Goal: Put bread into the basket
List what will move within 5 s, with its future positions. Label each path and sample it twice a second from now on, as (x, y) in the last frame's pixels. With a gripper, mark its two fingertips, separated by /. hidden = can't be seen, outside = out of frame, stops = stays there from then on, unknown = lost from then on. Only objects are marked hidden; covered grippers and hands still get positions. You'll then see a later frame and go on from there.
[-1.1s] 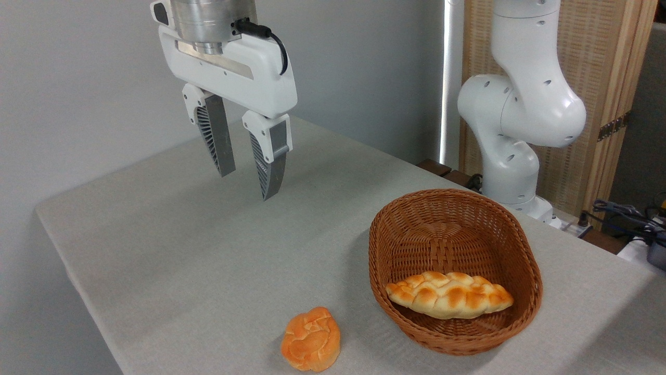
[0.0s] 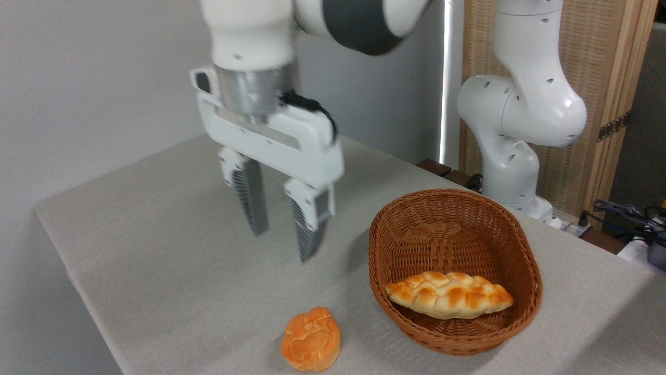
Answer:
round orange bread roll: (311, 340) (311, 340) (311, 339) (311, 339) (314, 329) (344, 263) (448, 215) (431, 235) (432, 250) stops
white gripper with grey fingers: (261, 233)/(307, 261) (281, 289)/(327, 320) (294, 319)/(337, 348) (302, 331)/(337, 354) (313, 318)/(332, 331) (344, 250)/(361, 260) (450, 204)/(464, 215) (435, 227)/(445, 240) (395, 200)/(416, 231) (336, 186)/(364, 216) (274, 178)/(307, 203)

